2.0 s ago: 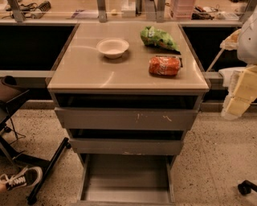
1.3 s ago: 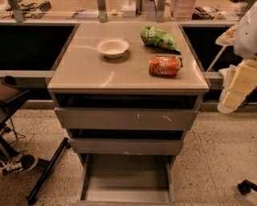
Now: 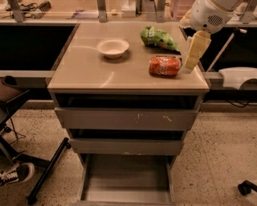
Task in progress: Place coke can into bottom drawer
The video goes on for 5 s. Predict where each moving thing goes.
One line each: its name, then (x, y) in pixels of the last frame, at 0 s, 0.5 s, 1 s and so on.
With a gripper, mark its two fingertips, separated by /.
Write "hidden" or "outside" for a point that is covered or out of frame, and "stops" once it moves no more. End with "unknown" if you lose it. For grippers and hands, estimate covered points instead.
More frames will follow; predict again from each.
red coke can: (165, 66) (165, 66) (165, 66) (165, 66) (165, 66) (165, 66) (165, 66) (168, 66) (178, 64) (177, 84) (175, 105)
robot gripper with yellow fingers: (186, 71)/(184, 61) (181, 70)/(179, 59) (173, 72)/(173, 59) (171, 69)/(170, 57) (169, 73)/(167, 59) (168, 80)/(164, 63) (165, 82)/(163, 66) (165, 77)/(165, 65) (175, 75)/(174, 63) (174, 95)/(174, 82) (172, 115)/(174, 101)

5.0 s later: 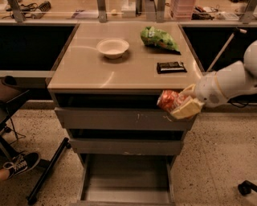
red coke can: (175, 105) (174, 119) (173, 132) (174, 144) (175, 156) (174, 165) (169, 165) (166, 163) (162, 166) (160, 172) (155, 176)
robot gripper with yellow fingers: (172, 115)/(174, 101) (171, 130)/(173, 115) (171, 143)/(173, 128) (171, 155)/(173, 140) (171, 166)/(174, 153) (169, 174)/(173, 162) (163, 173)/(169, 162) (160, 170)/(165, 160) (156, 172)/(162, 163) (153, 177)/(159, 169) (149, 181)/(154, 174)

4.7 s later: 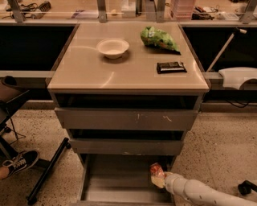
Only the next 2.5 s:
red coke can: (159, 174) (153, 177) (148, 181) stops
robot gripper with yellow fingers: (152, 179)/(158, 171) (147, 182)/(153, 175) (142, 185)/(148, 179) (142, 185)/(148, 179) (143, 185)/(149, 179) (143, 185)/(151, 178)

